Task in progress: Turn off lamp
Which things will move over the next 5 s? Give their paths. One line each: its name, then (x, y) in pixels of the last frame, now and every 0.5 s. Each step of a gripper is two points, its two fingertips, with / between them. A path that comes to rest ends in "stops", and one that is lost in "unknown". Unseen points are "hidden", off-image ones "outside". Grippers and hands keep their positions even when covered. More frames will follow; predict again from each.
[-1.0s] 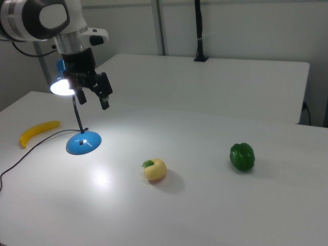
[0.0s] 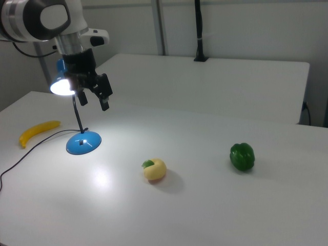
gripper: (106, 109)/(86, 104) (100, 111)/(95, 110) (97, 112)/(97, 112) (92, 117)/(91, 117) (89, 130)/(89, 130) (85, 139)/(85, 139) (84, 143)/(84, 143) (84, 143)/(84, 143) (83, 143)/(83, 143) stops

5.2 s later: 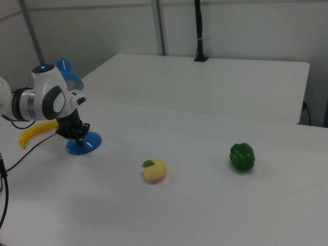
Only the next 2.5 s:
gripper: (81, 144)/(81, 144) (80, 157)/(80, 157) (95, 156)/(95, 156) (104, 126)/(104, 126) (98, 110)/(97, 110) (105, 107)/(86, 103)

